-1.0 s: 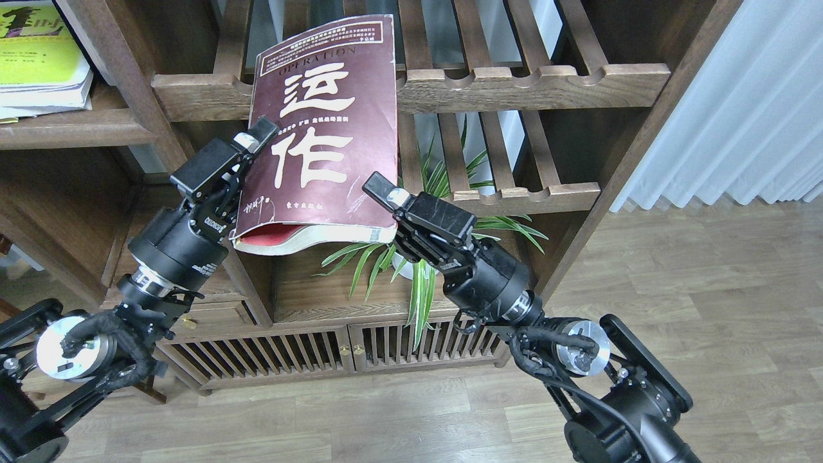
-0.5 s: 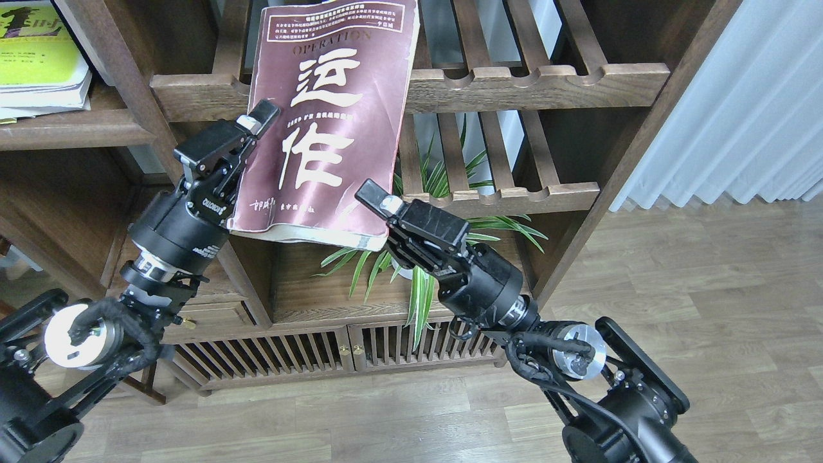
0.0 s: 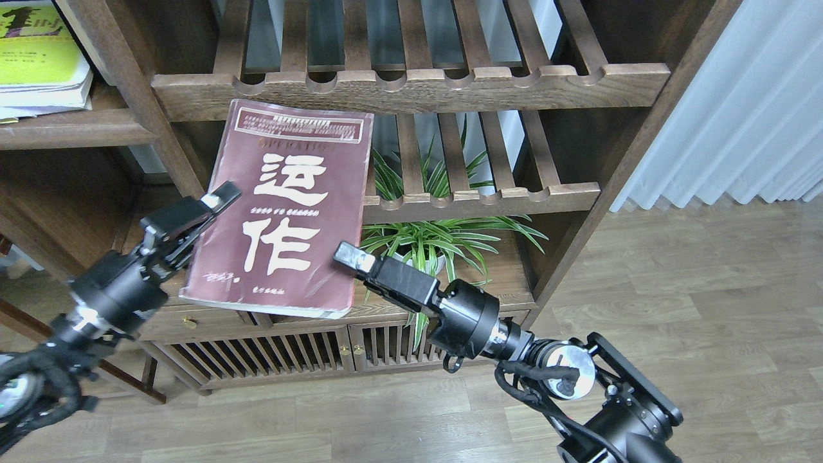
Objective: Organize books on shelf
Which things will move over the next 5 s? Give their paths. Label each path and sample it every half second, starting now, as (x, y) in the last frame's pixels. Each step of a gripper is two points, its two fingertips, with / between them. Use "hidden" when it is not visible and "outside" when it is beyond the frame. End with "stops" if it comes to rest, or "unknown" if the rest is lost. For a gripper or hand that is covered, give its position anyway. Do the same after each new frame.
maroon book with white Chinese characters: (280, 210) (145, 201) (67, 146) (18, 40) hidden hidden hidden hidden hidden (28, 27) (50, 41)
robot's left gripper: (248, 199)/(248, 199) (125, 184)/(125, 184) (21, 98)/(21, 98) outside outside outside outside outside outside outside outside
robot's right gripper: (362, 222)/(324, 290) (362, 248)/(328, 312) (367, 242)/(332, 306) (368, 241)/(333, 304) (364, 247)/(330, 311) (362, 249)/(328, 313) (365, 246)/(331, 309) (367, 247)/(333, 310) (366, 253)/(331, 316) stops

